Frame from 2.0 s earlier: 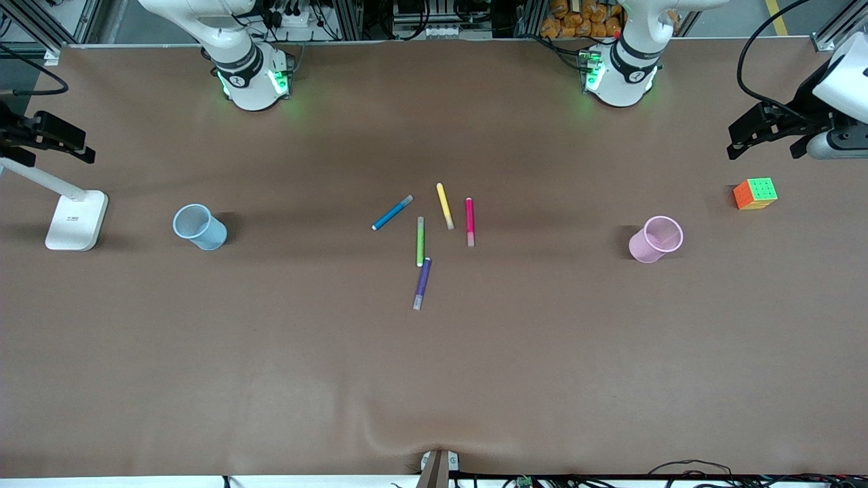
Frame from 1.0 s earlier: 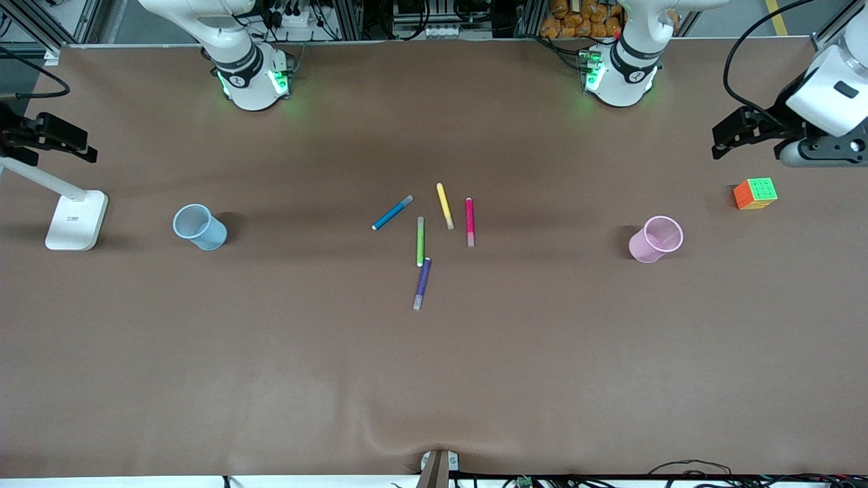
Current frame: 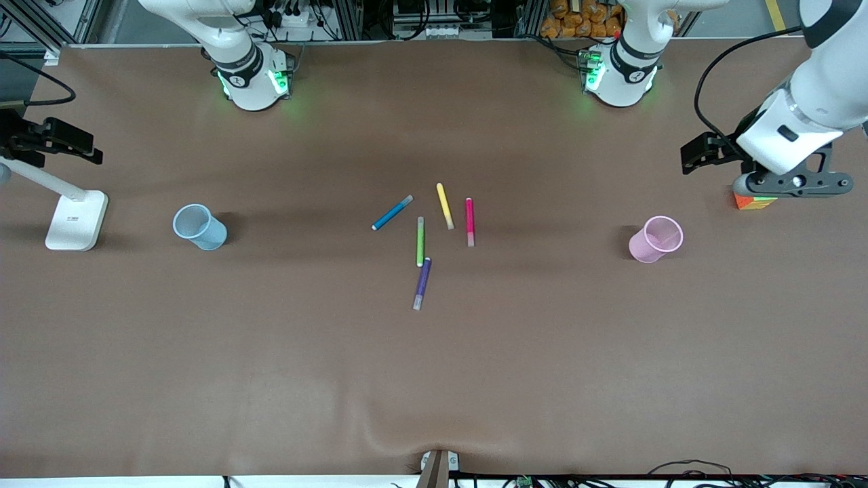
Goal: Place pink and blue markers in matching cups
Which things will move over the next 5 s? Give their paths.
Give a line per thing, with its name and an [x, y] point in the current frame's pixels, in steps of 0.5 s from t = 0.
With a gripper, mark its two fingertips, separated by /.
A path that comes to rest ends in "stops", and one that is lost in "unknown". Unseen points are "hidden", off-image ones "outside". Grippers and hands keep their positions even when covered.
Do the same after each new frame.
robot's left gripper: [688, 173]/[743, 173] [680, 179]/[733, 180] [650, 185]/[702, 183] [585, 189]/[630, 186] [549, 191]/[592, 190] [527, 189]/[569, 189] [510, 190]/[551, 192] [488, 208]/[526, 208] [483, 215]/[521, 214] [482, 218]/[520, 217] [477, 221]/[515, 220]
robot's right gripper: [46, 162]/[100, 159] [59, 159]/[111, 155] [88, 182]/[136, 179] [97, 179]/[144, 181] [148, 161]/[191, 176] [208, 147]/[246, 170] [254, 160]/[285, 187] [325, 164]/[348, 193] [357, 174]/[376, 203] [388, 185]/[402, 207] [401, 192]/[410, 208]

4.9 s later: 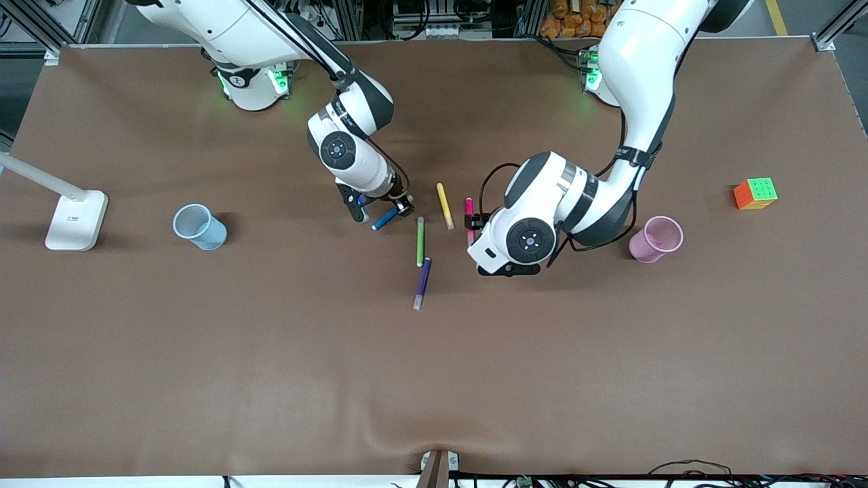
blue marker: [392, 213] [392, 213] [391, 211] [349, 206] [292, 204] [226, 206] [196, 205] [196, 208] [197, 209] [201, 216] [202, 224]
pink marker: [469, 222] [469, 222] [469, 222] [469, 222] [469, 222] [470, 222] [473, 223] [486, 223] [537, 220] [597, 214] [646, 213]
robot's left gripper: [479, 221]/[517, 219] [471, 227]/[508, 225] [466, 230]/[501, 228] [458, 233]/[492, 231] [462, 234]/[490, 232] [465, 234]/[487, 232] [472, 233]/[480, 232] [478, 239]/[485, 238] [540, 237]/[548, 235] [605, 229]/[613, 227] [653, 228]/[661, 226]
robot's right gripper: [400, 191]/[411, 209] [406, 194]/[412, 206] [409, 199]/[412, 204] [384, 188]/[387, 193] [313, 168]/[318, 172] [231, 169]/[237, 172] [206, 170]/[211, 174] [209, 173]/[214, 176] [205, 174]/[210, 177] [204, 178]/[212, 184] [174, 178]/[203, 197]

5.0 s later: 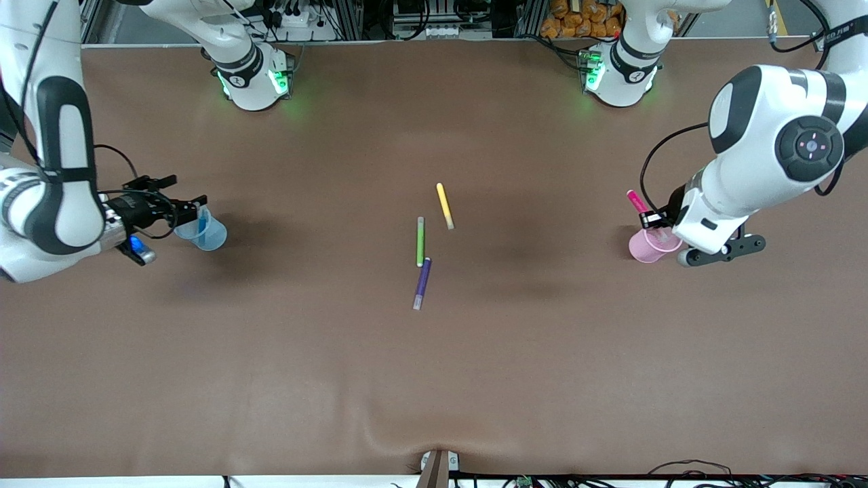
pink marker: [646, 213] [655, 220] [671, 236] [673, 242] [674, 244] [675, 245] [674, 245] [670, 244] [665, 243] stops
robot's left gripper: [652, 228]/[660, 226] [660, 232]/[668, 230] [677, 245]/[685, 243] [676, 251]/[683, 249] [678, 253]/[685, 252] [683, 255]/[690, 254] [680, 253]/[687, 252] [675, 251]/[689, 249] [667, 246]/[706, 241] [677, 236]/[723, 231] [706, 211]/[759, 205]
robot's right gripper: [177, 179]/[205, 197] [149, 182]/[186, 195] [109, 176]/[157, 183] [63, 164]/[114, 170] [54, 156]/[100, 167] [57, 143]/[101, 154] [45, 152]/[97, 161] [39, 152]/[92, 159] stops

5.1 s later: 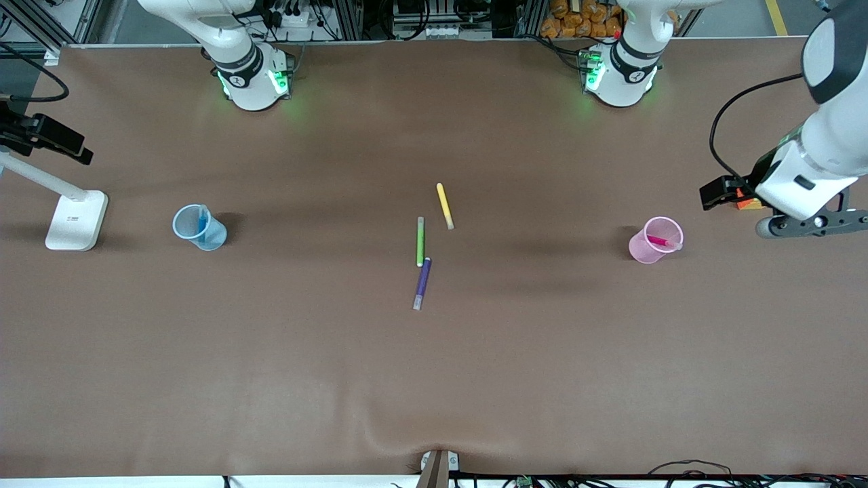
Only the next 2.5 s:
robot's left gripper: [710, 208]/[764, 202] [740, 188]/[800, 181] [750, 173]/[808, 164] [743, 173]/[800, 165] [736, 173]/[793, 165] [731, 170]/[788, 166]

